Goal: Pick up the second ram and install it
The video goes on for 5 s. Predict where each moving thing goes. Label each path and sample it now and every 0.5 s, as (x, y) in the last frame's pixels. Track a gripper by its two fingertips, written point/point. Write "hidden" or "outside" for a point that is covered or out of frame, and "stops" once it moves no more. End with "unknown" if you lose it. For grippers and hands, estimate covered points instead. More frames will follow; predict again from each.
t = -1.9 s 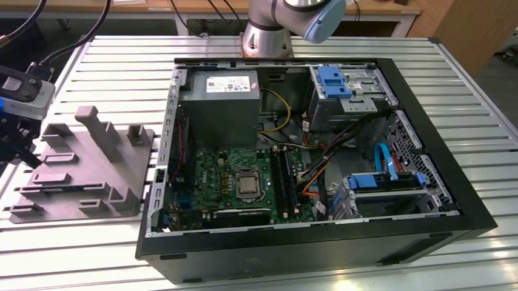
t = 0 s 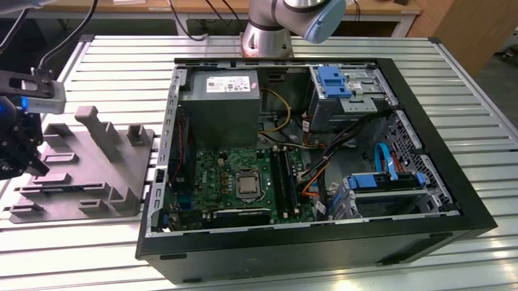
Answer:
gripper: (48, 180)/(48, 181) (49, 182)/(49, 182) (51, 184)/(51, 184) (55, 185)/(54, 185) (57, 187)/(57, 187) (59, 188)/(59, 188) (60, 188)/(60, 188) stops

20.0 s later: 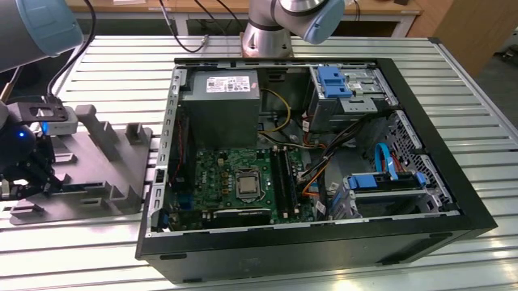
dark blue RAM stick: (64, 189) (64, 189) (62, 188) (58, 185) (55, 182) (52, 179) (49, 176) (45, 172) (40, 168) (35, 164) (31, 159)
gripper: (62, 194)/(62, 194) (62, 194)/(62, 194) (60, 192)/(60, 193) (57, 190)/(57, 191) (52, 186)/(52, 186) (46, 181)/(46, 182) (44, 179)/(44, 180) (44, 179)/(43, 180) (41, 177)/(40, 178) (35, 172)/(34, 173) (28, 167)/(28, 168)

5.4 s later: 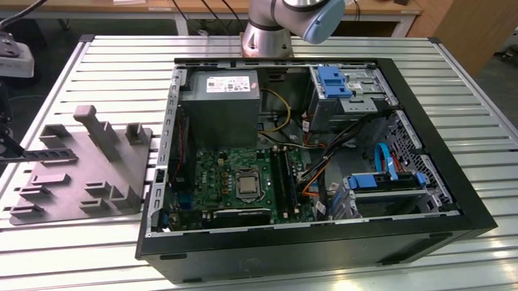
dark blue RAM stick: (27, 156) (21, 151) (16, 146) (11, 141) (6, 137) (3, 133) (1, 129) (0, 125) (0, 121) (0, 117) (0, 113)
gripper: (23, 163)/(23, 164) (17, 158)/(17, 159) (10, 153)/(10, 154) (4, 148)/(4, 149) outside outside outside outside outside outside outside

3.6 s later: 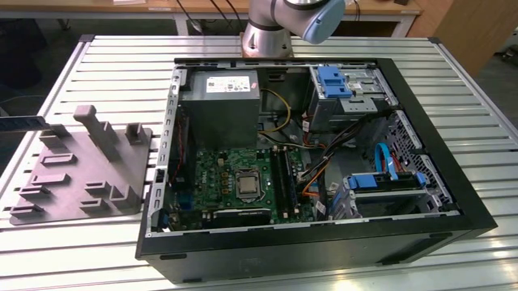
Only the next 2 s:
dark blue RAM stick: (0, 124) (0, 120) (0, 116) (0, 112) (0, 108)

